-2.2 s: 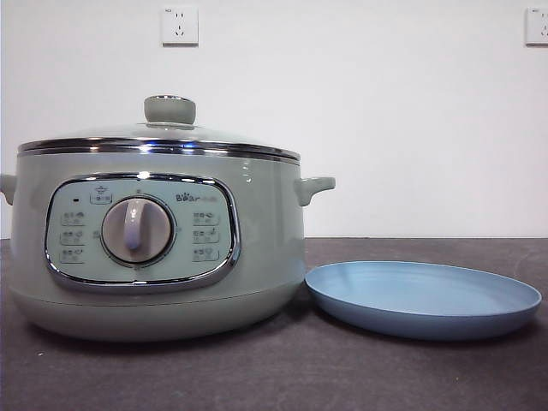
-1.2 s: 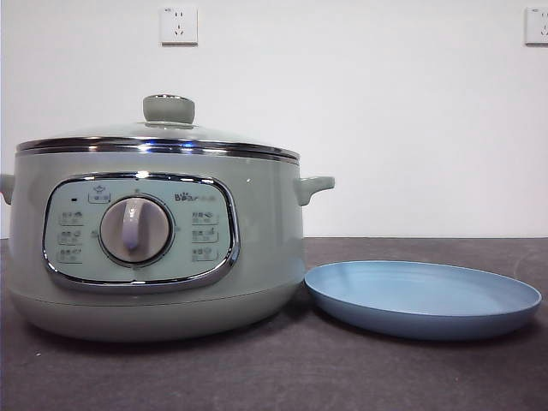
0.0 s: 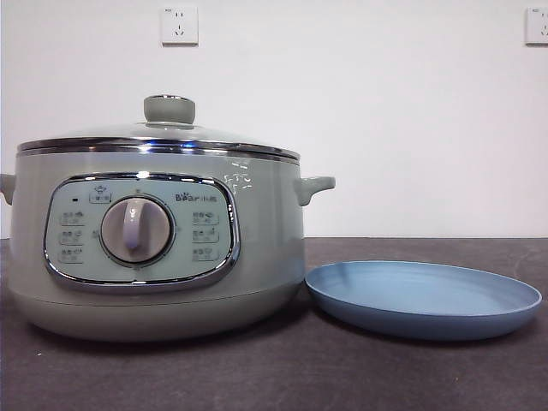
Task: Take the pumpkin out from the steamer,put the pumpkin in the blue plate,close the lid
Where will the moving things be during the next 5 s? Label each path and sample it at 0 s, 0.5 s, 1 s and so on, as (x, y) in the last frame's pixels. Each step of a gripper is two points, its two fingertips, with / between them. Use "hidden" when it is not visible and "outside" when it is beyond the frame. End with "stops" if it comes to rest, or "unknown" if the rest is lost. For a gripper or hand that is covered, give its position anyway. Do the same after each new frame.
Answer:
glass steamer lid: (159, 133) (159, 133) (159, 133) (159, 133) (159, 133) (159, 133) (159, 132) (154, 106) (144, 23) hidden hidden
left gripper: outside (12, 2)/(16, 0) (24, 21)/(48, 0) (80, 40)/(122, 10) (135, 81)/(189, 56) (148, 121)/(205, 112) (149, 122)/(200, 118) (148, 121)/(196, 119) outside outside outside
right gripper: outside (498, 17)/(506, 26) (487, 7)/(518, 51) (484, 0)/(521, 59) (485, 0)/(522, 60) (485, 0)/(523, 61) (485, 0)/(523, 61) (484, 0)/(521, 62) (458, 0)/(493, 60) (358, 0)/(395, 48) (210, 67)/(272, 99)

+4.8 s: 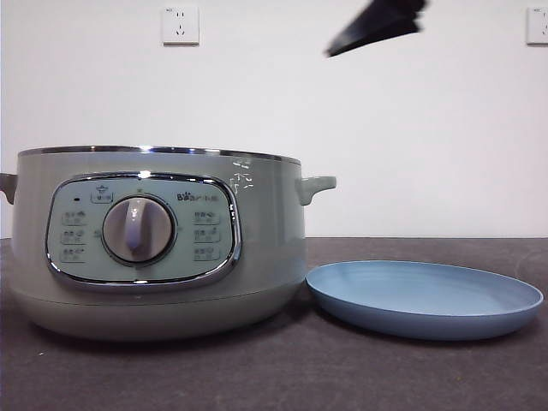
glass steamer lid: hidden hidden hidden hidden hidden hidden hidden hidden (138, 4) (147, 43) (153, 108)
orange pumpkin: hidden hidden hidden (229, 90) (419, 27) (476, 115) (441, 266) (448, 276) stops
left gripper: outside outside outside outside outside outside outside outside outside (137, 15)/(188, 13) (144, 90)/(194, 86)
right gripper: (274, 0)/(326, 54) (134, 148)/(208, 154) (133, 229)/(205, 229) (184, 89)/(258, 82) (367, 21)/(455, 14) (422, 124)/(512, 99) (395, 275)/(468, 258) (392, 278)/(484, 266) (400, 155)/(483, 165) (430, 30)/(515, 53) (440, 21)/(527, 45)

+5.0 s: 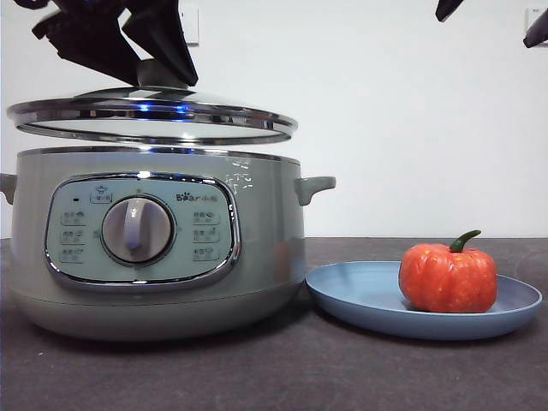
glass steamer lid: (152, 107) (161, 132) stops
left gripper: (144, 88)/(193, 85) (152, 122)/(200, 119) (133, 91)/(184, 84) (84, 24)/(132, 4) (12, 52)/(10, 36) (7, 47)/(0, 36) outside outside outside outside outside
right gripper: (440, 21)/(527, 45) (440, 20)/(527, 45) (446, 18)/(527, 42) (468, 15)/(530, 34) (529, 9)/(537, 17) (535, 20)/(539, 28) (535, 21)/(539, 30) (540, 33)/(543, 41) stops

